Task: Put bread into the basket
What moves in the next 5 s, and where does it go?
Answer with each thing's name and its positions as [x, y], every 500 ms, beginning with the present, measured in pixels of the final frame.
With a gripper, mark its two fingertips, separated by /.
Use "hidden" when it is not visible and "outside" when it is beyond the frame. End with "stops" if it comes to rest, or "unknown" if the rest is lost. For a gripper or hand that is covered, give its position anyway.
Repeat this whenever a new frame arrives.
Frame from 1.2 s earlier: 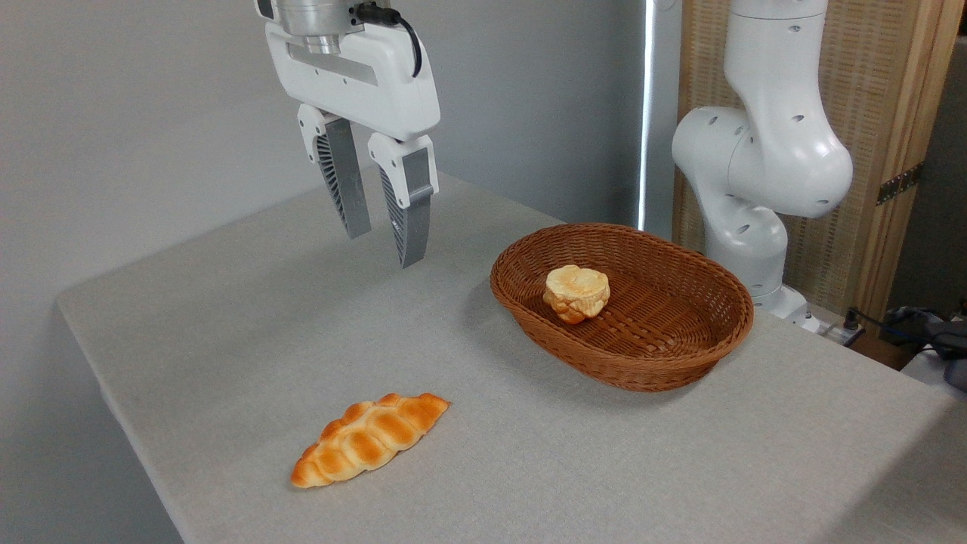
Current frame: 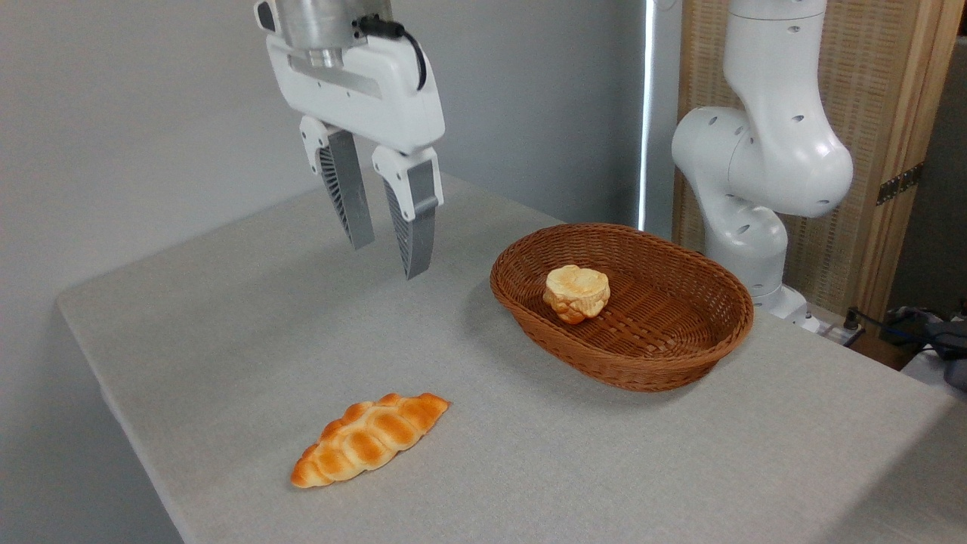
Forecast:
long braided bread: [367, 438] [367, 438] [367, 438] [366, 439] [363, 441] [358, 442] [357, 443] [357, 443] [357, 441] [395, 375] [457, 300]
robot gripper: [364, 246]/[417, 275] [354, 320]/[403, 357] [367, 373]/[415, 411] [371, 397]/[417, 436] [362, 405]/[408, 443] [355, 410]/[399, 447] [356, 413]/[397, 447] [359, 415]/[395, 447] [363, 418]/[393, 443] [401, 352]/[433, 373] [462, 276]/[496, 293]

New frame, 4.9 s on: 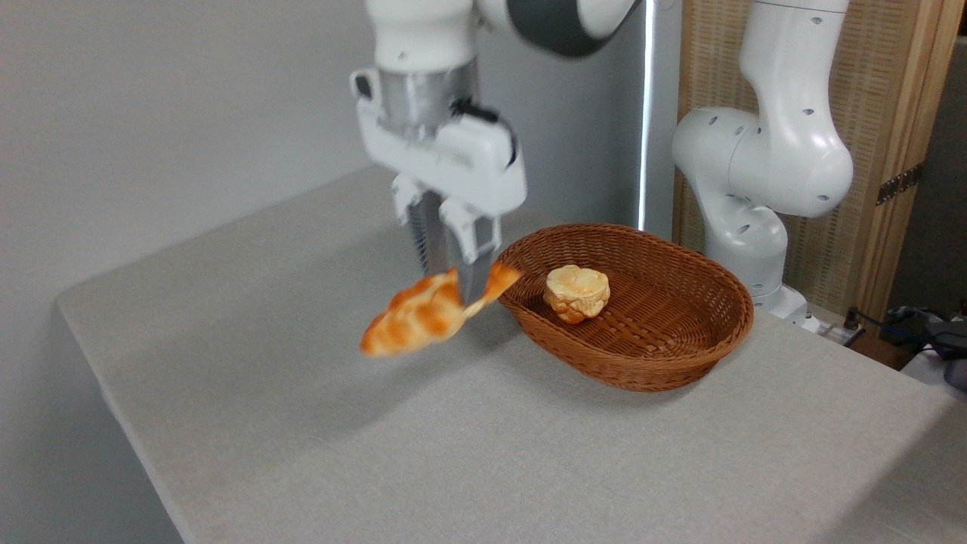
long braided bread: [434, 310] [551, 259] [600, 271] [616, 296] [625, 315] stops
robot gripper: [438, 286]/[473, 302] [558, 237]/[590, 256] [602, 248]/[633, 268] [605, 248]/[641, 277] [593, 235]/[636, 275] [522, 210]/[571, 251] [397, 219]/[449, 256] [376, 231]/[429, 266] [354, 243]/[409, 277] [357, 246]/[413, 275] [366, 243]/[423, 274]

